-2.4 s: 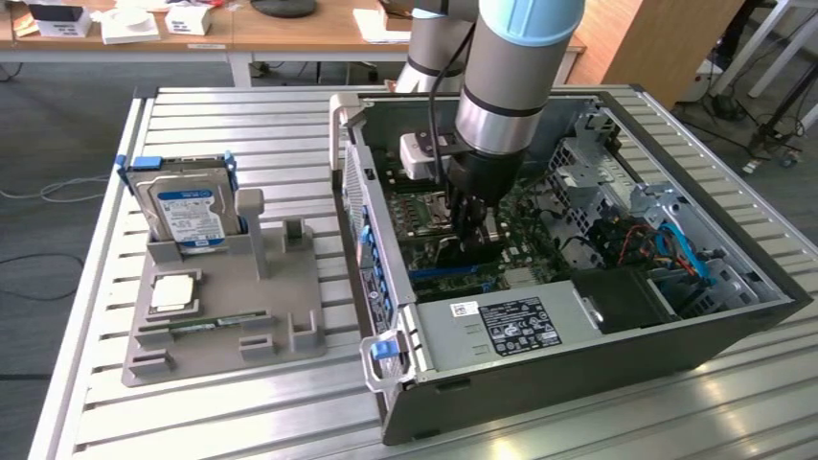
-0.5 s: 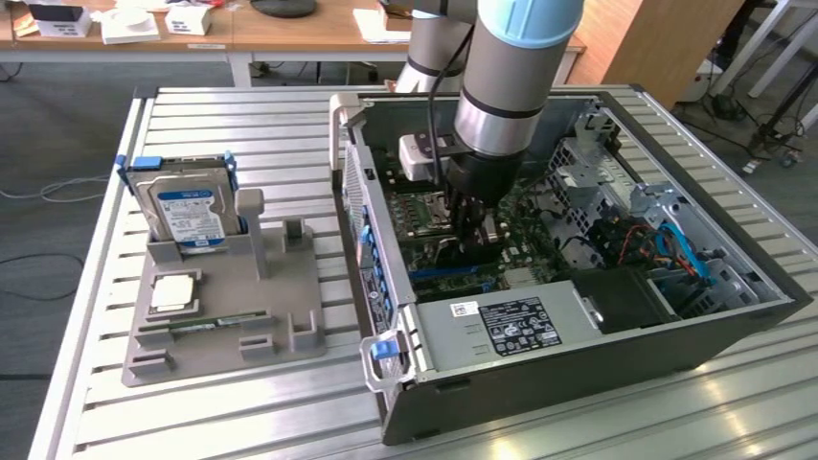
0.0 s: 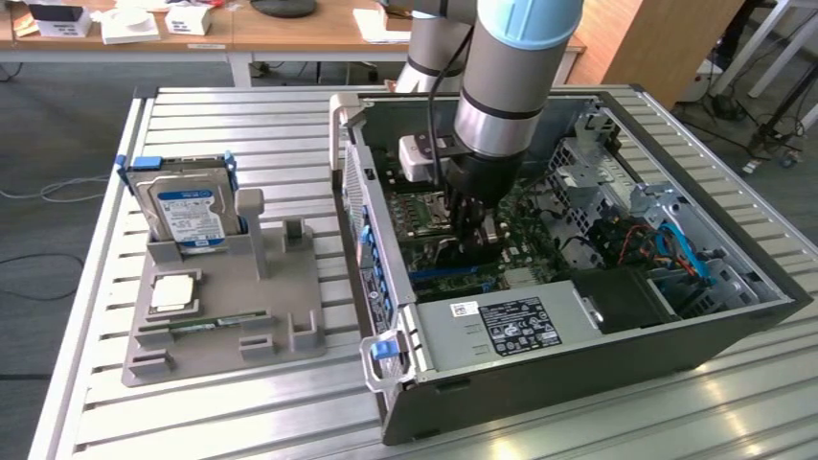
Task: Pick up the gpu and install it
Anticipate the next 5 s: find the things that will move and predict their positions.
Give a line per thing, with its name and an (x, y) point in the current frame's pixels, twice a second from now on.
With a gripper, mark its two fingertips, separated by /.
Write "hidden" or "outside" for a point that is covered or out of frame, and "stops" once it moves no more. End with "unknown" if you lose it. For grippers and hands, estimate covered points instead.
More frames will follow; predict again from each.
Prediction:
black robot gripper: (463, 253)/(461, 247) (463, 254)/(461, 248) (463, 254)/(461, 248) (463, 254)/(461, 248) (463, 254)/(461, 247) (463, 255)/(461, 246) (464, 258)/(460, 240) (464, 258)/(460, 239) (464, 254)/(461, 235) (466, 247)/(462, 228) (467, 240)/(463, 221)

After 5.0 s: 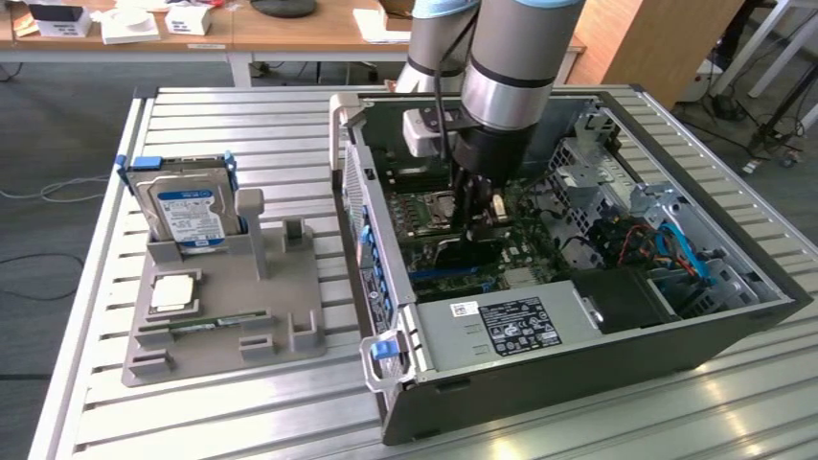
black robot gripper: (467, 240)/(463, 221) (468, 237)/(464, 218) (469, 234)/(465, 215) (470, 231)/(466, 211) (471, 227)/(467, 208) (471, 225)/(468, 208) (471, 223)/(468, 210) stops

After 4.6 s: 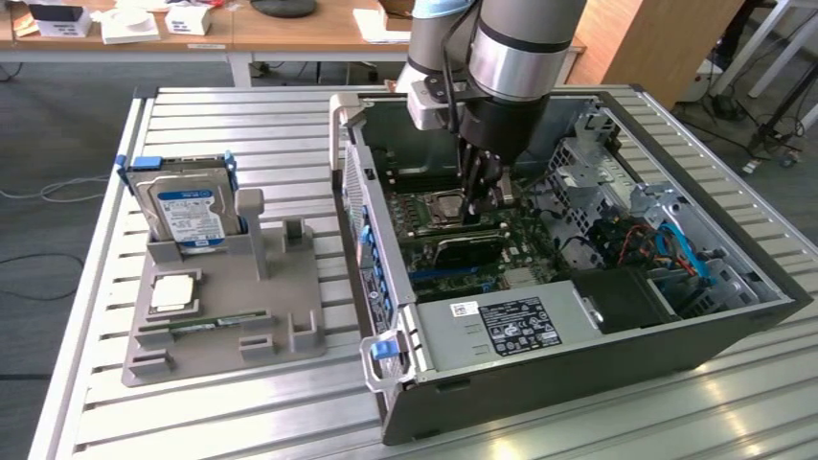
black robot gripper: (469, 218)/(468, 215) (466, 219)/(465, 216) (456, 222)/(454, 218) (440, 225)/(438, 221) (434, 224)/(433, 220) (431, 225)/(430, 221) (431, 228)/(429, 224) (431, 229)/(429, 226) stops

